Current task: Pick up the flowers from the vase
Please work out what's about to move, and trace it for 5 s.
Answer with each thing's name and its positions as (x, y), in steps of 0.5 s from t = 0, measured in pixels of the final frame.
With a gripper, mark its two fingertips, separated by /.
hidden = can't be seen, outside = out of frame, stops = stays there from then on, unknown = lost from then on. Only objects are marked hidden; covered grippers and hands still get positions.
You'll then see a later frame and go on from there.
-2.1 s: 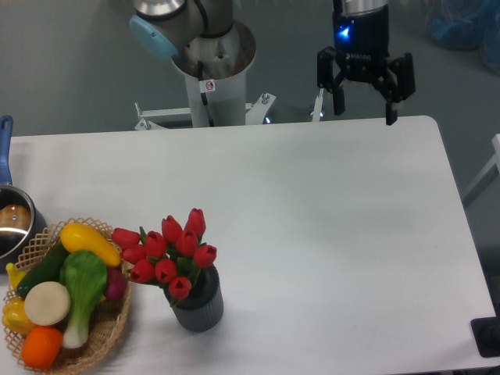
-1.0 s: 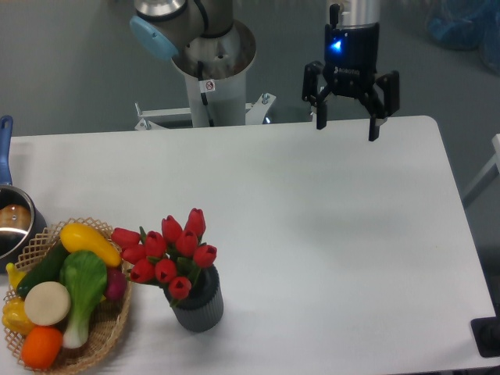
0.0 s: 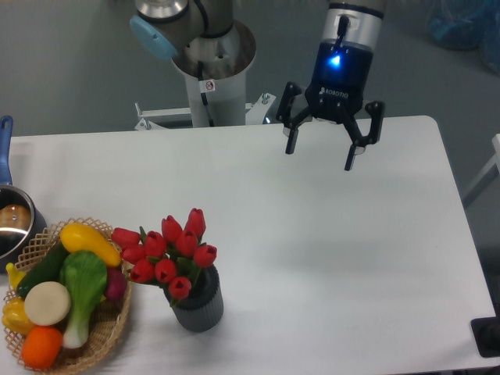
gripper: (345, 169)/(291, 154) (325, 188)/(273, 169) (289, 216)/(243, 190) (263, 227)/(222, 197) (251, 240)/(214, 207) (242, 256)/(209, 221) (231, 268)/(200, 231) (219, 277)/(190, 239) (213, 281)/(185, 242) (208, 287)/(179, 247) (197, 290)/(170, 249)

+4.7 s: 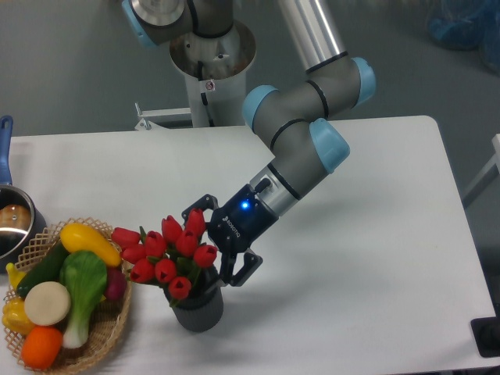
red tulip bouquet: (173, 261) (173, 261) (171, 261) (173, 257) (178, 249) (180, 239) (181, 230) (170, 213) (181, 191) (201, 168) (259, 147)
gripper: (204, 289)/(176, 248) (196, 290)/(169, 249) (185, 284)/(171, 261) (185, 280)/(176, 266) (189, 273)/(179, 259) (187, 265)/(176, 250) (189, 257)/(176, 241) (177, 237)/(163, 220) (179, 216)/(164, 199) (207, 201)/(189, 184) (279, 174)/(258, 160)

